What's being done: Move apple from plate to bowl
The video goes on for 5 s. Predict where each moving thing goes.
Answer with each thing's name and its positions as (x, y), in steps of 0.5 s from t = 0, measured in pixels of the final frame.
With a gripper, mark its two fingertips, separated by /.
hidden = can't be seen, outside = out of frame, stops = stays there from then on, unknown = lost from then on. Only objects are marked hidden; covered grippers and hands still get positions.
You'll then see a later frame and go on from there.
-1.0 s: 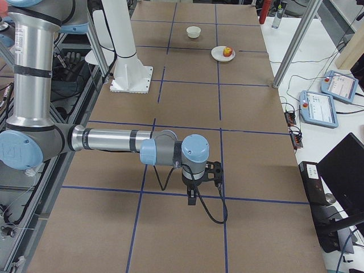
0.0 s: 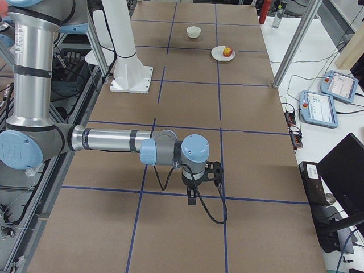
red-yellow apple: (227, 52) (227, 52) (227, 52) (227, 52) (227, 52) (227, 52) (229, 49) (230, 45) (229, 39) (220, 27) (212, 15)
right gripper: outside outside (225, 28)/(225, 23) (226, 33)/(226, 28) (228, 43)/(227, 38) (229, 53)/(229, 48) (230, 52)/(230, 47) (231, 48)/(231, 44) (229, 42)/(228, 38) (219, 30)/(219, 26) (210, 18)/(210, 14)

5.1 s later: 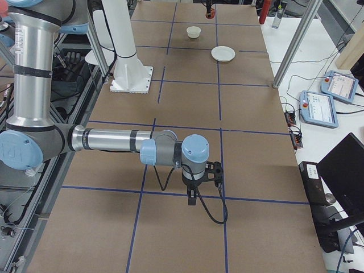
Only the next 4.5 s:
red-yellow apple: (210, 14) (201, 21) (195, 26) (194, 28) stops
right gripper: (209, 16)/(209, 12) (200, 23)/(200, 19) (193, 28)/(194, 24) (192, 30)/(193, 26) (192, 31)/(192, 26) (192, 31)/(192, 26) outside outside outside outside

